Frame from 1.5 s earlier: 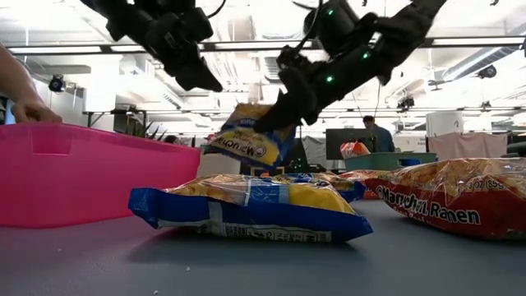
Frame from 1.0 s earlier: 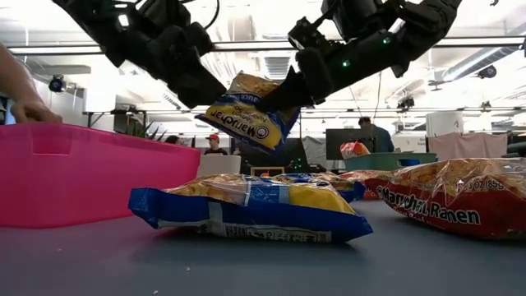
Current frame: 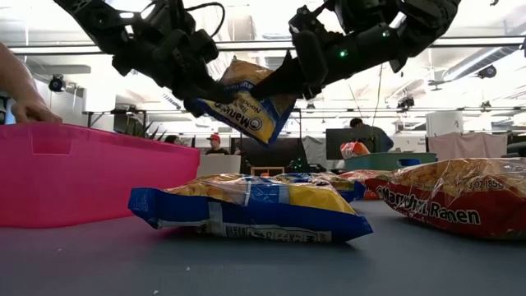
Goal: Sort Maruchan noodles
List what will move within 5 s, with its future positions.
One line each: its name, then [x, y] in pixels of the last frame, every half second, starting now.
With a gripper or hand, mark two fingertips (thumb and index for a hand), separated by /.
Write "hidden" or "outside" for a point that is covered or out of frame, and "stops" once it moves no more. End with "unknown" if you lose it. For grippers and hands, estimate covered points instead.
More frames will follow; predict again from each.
blue and yellow ramen packet: [247, 102] [198, 91] [150, 80] [137, 83] [145, 96] [142, 109] [151, 122] [160, 140] [167, 146] stops
robot's left gripper: [233, 103]/[232, 100] [211, 64]/[209, 60] [142, 54]/[138, 51] [133, 77]/[127, 74] [136, 87]/[130, 85] [136, 109]/[130, 107] [145, 109]/[137, 106] [162, 115]/[150, 114] [157, 107]/[146, 105] [202, 58]/[194, 56] [215, 56]/[213, 59]
robot's right gripper: [253, 92]/[257, 94] [276, 79]/[279, 86] [282, 84]/[284, 91] [282, 85]/[284, 92] [282, 85]/[284, 92] [282, 85]/[284, 92] [282, 85]/[284, 92] [282, 85]/[284, 92] [281, 85]/[284, 92] [280, 86]/[285, 94] [290, 92]/[294, 97]

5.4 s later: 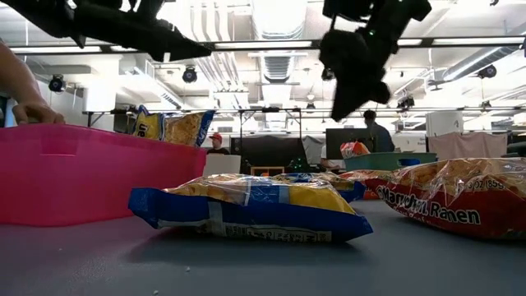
robot's left gripper: [210, 52]/[211, 53] [214, 67]/[215, 69] [214, 66]/[215, 68] [214, 68]/[214, 70] [214, 68]/[214, 70] [214, 68]/[214, 70] [215, 64]/[215, 66] [218, 51]/[219, 51] [267, 29]/[267, 27] [352, 69]/[353, 68] [387, 125]/[389, 126]
robot's right gripper: [334, 118]/[337, 120] [347, 128]/[352, 130] [308, 122]/[316, 128] [399, 137]/[408, 139] [507, 141]/[518, 141] outside [497, 191]/[497, 191] [438, 133]/[438, 133] [475, 150]/[475, 150] outside outside

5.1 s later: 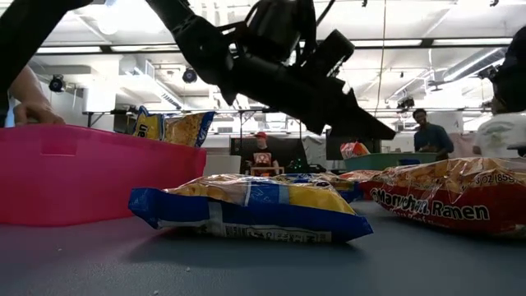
red ramen packet: hidden hidden hidden hidden hidden hidden [439, 170] [426, 158] [414, 146] [371, 113] [317, 78]
robot's left gripper: [388, 130]/[390, 132] [385, 159]/[387, 161] [389, 169]/[391, 171] [387, 185]/[390, 187] [386, 187]/[389, 189] [385, 188]/[388, 190] [384, 186]/[387, 187] [377, 175]/[379, 177] [338, 94]/[337, 95] [275, 17]/[275, 15] [233, 17]/[234, 15]
robot's right gripper: outside outside [524, 164]/outside [468, 151]/[501, 198] [460, 164]/[485, 203] [459, 169]/[472, 191] [463, 175]/[470, 187] [466, 181]/[467, 182] [446, 155]/[446, 155] [390, 113]/[390, 113] [329, 74]/[329, 74]

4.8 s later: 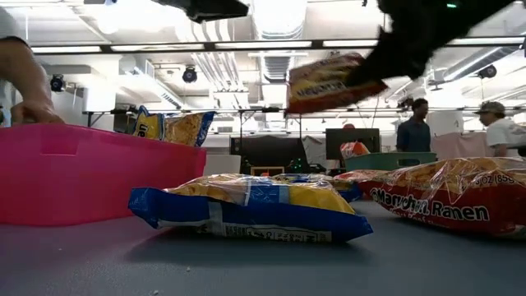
red ramen packet: [334, 85] [292, 68] [265, 96] [243, 118] [237, 131] [238, 143] [232, 151] stops
human hand: [17, 127]/[49, 129] [12, 124]/[47, 128] [16, 127]/[48, 129] [18, 128]/[48, 129] [15, 128]/[44, 129] [11, 128]/[39, 129] [10, 128]/[38, 129] [12, 124]/[38, 127] [16, 116]/[39, 123] outside [4, 128]/[26, 127]
robot's left gripper: [246, 12]/[246, 11] [220, 7]/[222, 6] [212, 16]/[214, 16] [195, 21]/[197, 21] [195, 25]/[196, 25] [195, 26]/[197, 26] [195, 25]/[197, 26] [197, 28]/[199, 29] [212, 61]/[214, 62] [210, 108]/[212, 109] [206, 151]/[206, 151]
robot's right gripper: [347, 83]/[348, 83] [299, 70]/[299, 70] [262, 93]/[262, 93] [254, 110]/[254, 110] [250, 127]/[251, 127] [247, 132]/[247, 132] [242, 133]/[248, 133] [256, 114]/[259, 114] [276, 106]/[277, 107] [298, 105]/[298, 106] [302, 127]/[302, 128]

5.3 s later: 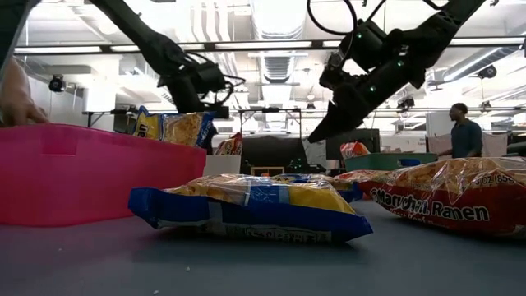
robot's left gripper: [212, 160]/[212, 160] [217, 163]/[217, 163] [219, 130]/[219, 130] [233, 81]/[233, 81] [240, 73]/[240, 73] [222, 82]/[222, 82] [201, 75]/[201, 75] [206, 58]/[206, 58] stops
robot's right gripper: [309, 140]/[309, 140] [315, 148]/[316, 148] [309, 140]/[310, 141] [294, 117]/[295, 119] [283, 97]/[284, 100] [297, 112]/[298, 114] [302, 107]/[302, 108] [284, 133]/[285, 133] [286, 150]/[290, 151] [309, 164]/[312, 165] [305, 179]/[307, 175]

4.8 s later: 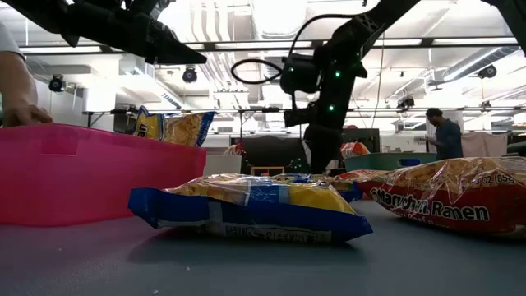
robot's left gripper: [206, 60]/[206, 60] [206, 60]/[206, 60] [206, 60]/[206, 60] [207, 57]/[207, 57] [207, 56]/[207, 56] [208, 49]/[208, 49] [241, 44]/[241, 44] [274, 114]/[274, 114] [269, 145]/[269, 145] [268, 166]/[268, 166] [257, 178]/[257, 178]
robot's right gripper: [314, 179]/[316, 175] [305, 178]/[307, 173] [306, 181]/[307, 178] [302, 180]/[302, 180] [293, 182]/[293, 182] [295, 165]/[295, 165] [325, 141]/[325, 141] [323, 146]/[326, 148] [319, 145]/[333, 154] [320, 148]/[339, 160] [317, 147]/[336, 161]

